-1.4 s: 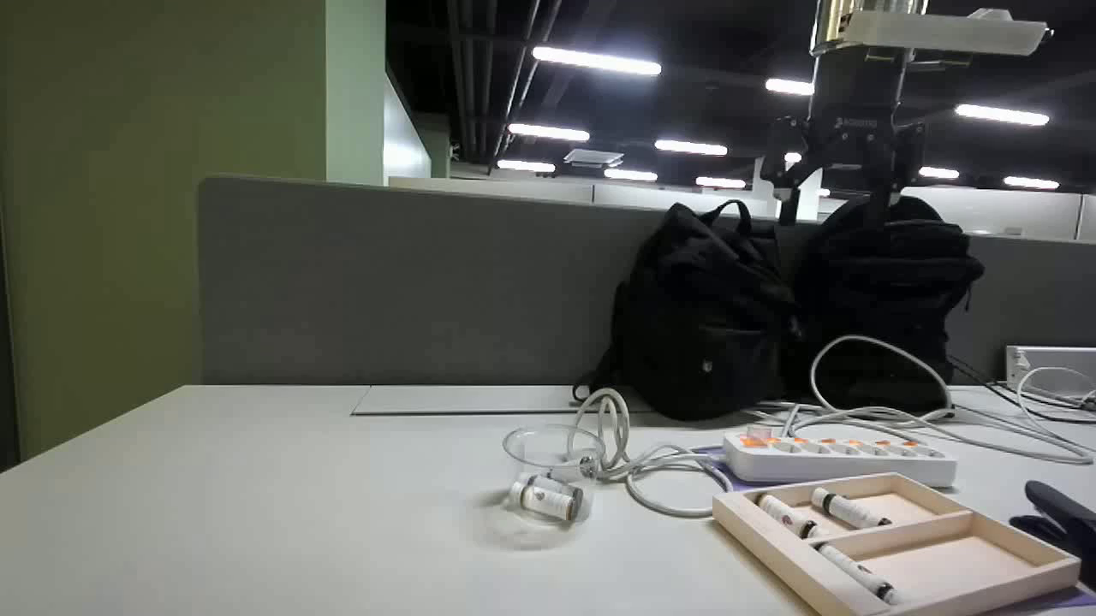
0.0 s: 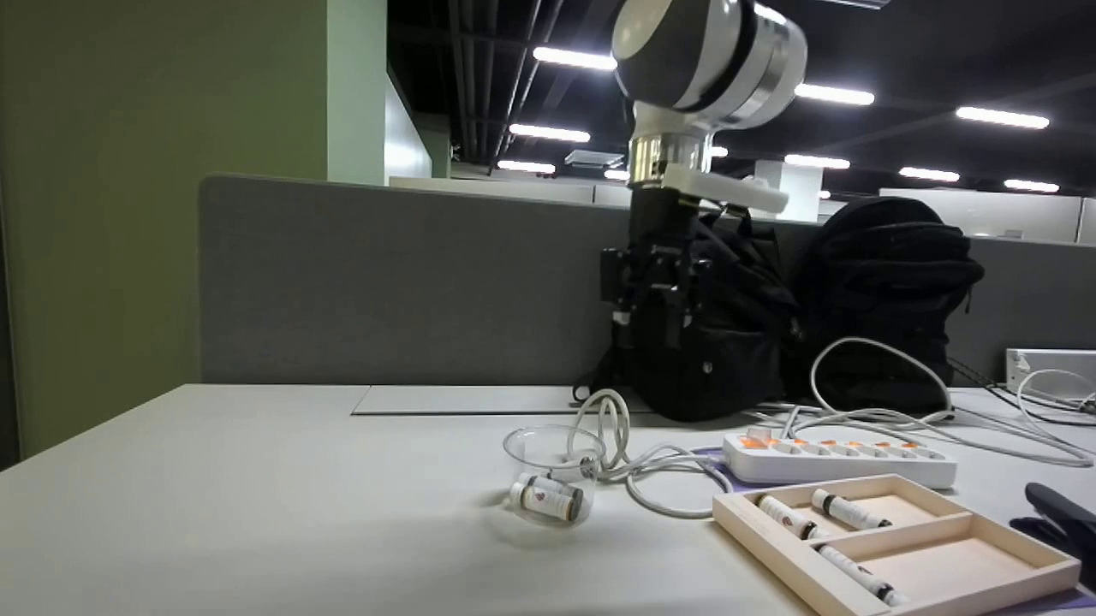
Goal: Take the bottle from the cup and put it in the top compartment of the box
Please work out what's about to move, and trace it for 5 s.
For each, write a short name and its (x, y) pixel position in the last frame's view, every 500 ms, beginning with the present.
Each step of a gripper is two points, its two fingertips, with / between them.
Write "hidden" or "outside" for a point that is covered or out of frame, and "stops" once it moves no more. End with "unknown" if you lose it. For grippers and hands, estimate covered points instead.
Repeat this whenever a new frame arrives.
small white-labeled bottle: (551, 489) (551, 489) (553, 489) (560, 484) (560, 483) (558, 484) (557, 484) (556, 482) (557, 479) (564, 474) (556, 431)
black robot gripper: (620, 347)/(671, 352) (583, 410)/(600, 414) (580, 445)/(590, 447) (562, 469)/(596, 460) (557, 474)/(595, 463) (556, 475)/(592, 464) (550, 477)/(589, 467) (538, 487)/(585, 473) (537, 488)/(581, 475) (554, 482)/(583, 472) (549, 439)/(570, 431)

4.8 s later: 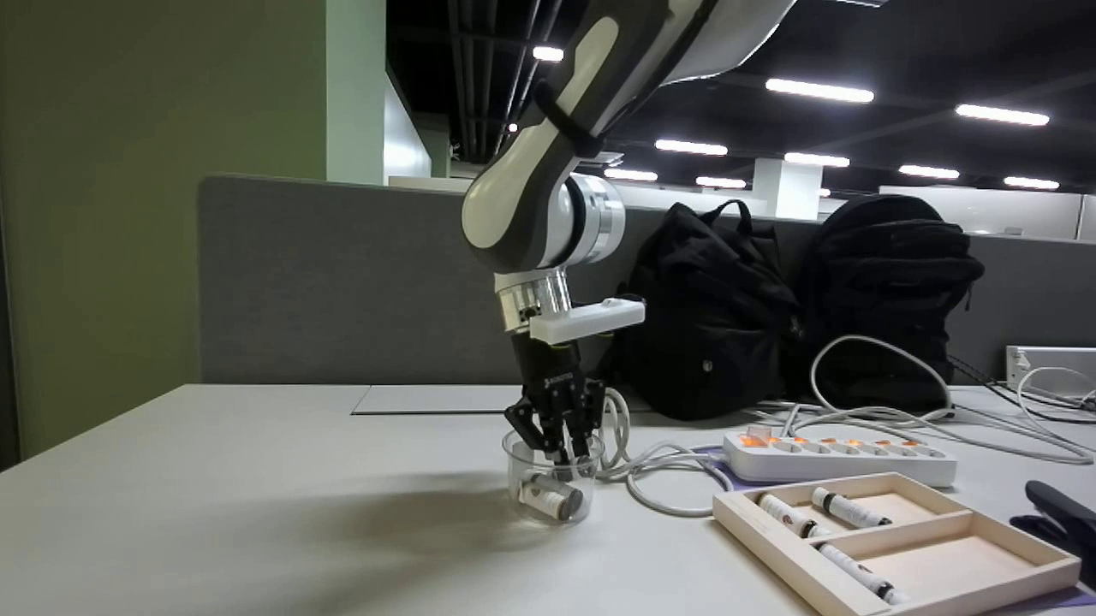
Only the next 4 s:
small white-labeled bottle: (569, 471) (536, 371) (591, 293) (726, 325) (818, 364) (858, 409) (880, 470) (889, 498) (879, 491)
black robot gripper: (563, 479)/(584, 471) (528, 380)/(549, 371) (582, 298)/(603, 291) (717, 329)/(738, 323) (810, 369)/(830, 363) (851, 417)/(870, 410) (873, 481)/(892, 472) (881, 512)/(902, 503) (872, 505)/(892, 496)

